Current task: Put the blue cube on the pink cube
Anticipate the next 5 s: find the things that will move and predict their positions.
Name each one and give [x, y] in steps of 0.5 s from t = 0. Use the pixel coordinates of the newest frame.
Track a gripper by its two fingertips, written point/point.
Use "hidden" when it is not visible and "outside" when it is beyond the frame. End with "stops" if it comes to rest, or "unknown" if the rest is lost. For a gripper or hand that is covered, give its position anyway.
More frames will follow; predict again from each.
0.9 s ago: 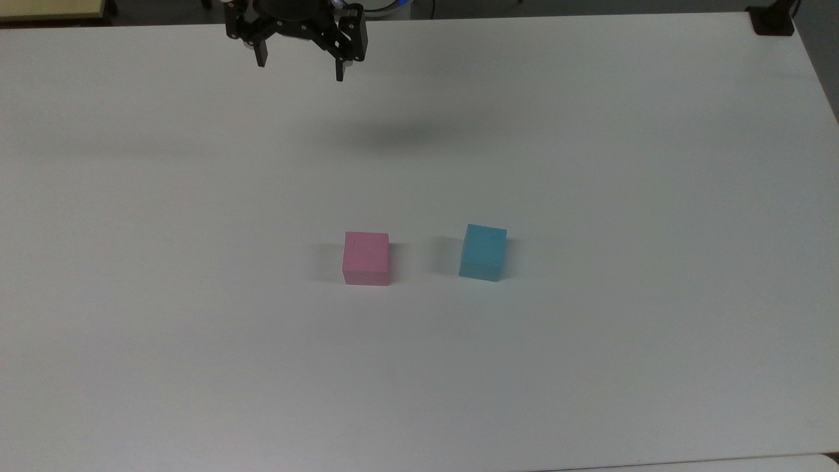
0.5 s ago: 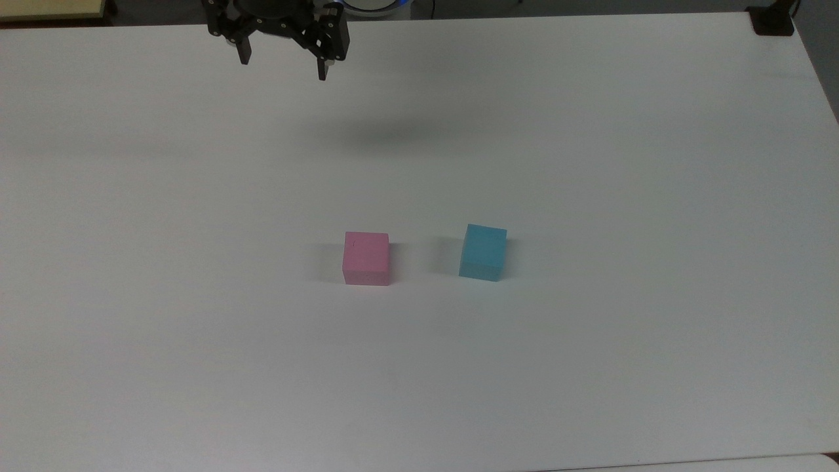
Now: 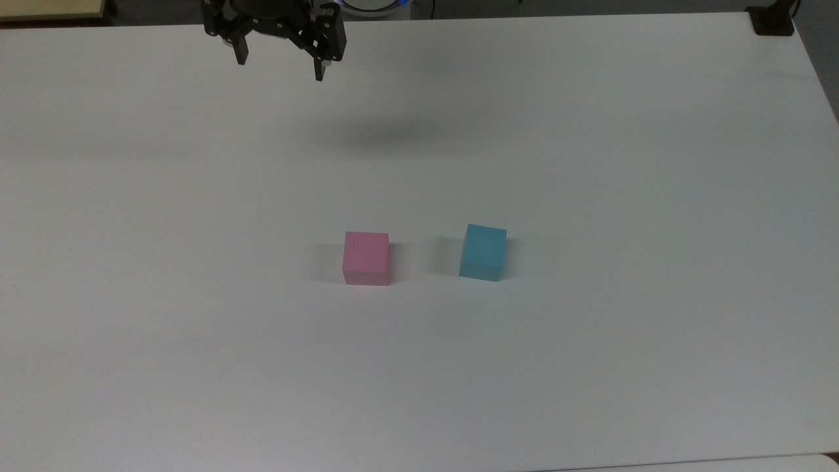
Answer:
blue cube: [484, 253] [484, 253] [484, 253] [484, 253] [484, 253] [480, 254] [468, 258] [396, 254] [372, 247] [363, 243] [363, 243]
gripper: [247, 61]/[317, 75] [275, 95]/[344, 106] [393, 153]/[457, 165] [445, 214]/[503, 226] [460, 225]/[518, 237] [459, 240]/[504, 249] [457, 251]/[492, 256] [378, 245]/[416, 250] [340, 232]/[379, 236] [319, 223]/[383, 231] [278, 105]/[350, 120]

